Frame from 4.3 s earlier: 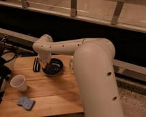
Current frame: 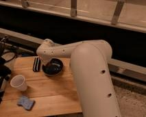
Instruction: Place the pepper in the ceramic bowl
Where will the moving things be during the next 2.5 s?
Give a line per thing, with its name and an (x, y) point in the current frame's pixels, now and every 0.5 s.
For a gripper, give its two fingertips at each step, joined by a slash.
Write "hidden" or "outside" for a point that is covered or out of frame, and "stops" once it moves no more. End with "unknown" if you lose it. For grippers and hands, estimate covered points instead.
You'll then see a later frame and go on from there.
small red pepper: (45, 63) (45, 60) (45, 60) (45, 61) (47, 63) (52, 65)
robot's right gripper: (44, 65)/(48, 62) (43, 66)/(49, 61) (49, 62)/(50, 62) (44, 66)/(50, 61) (41, 67)/(51, 60) (40, 68)/(51, 60)

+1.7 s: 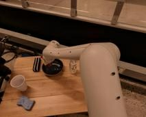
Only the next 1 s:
small red pepper: (46, 61) (48, 64) (55, 66)

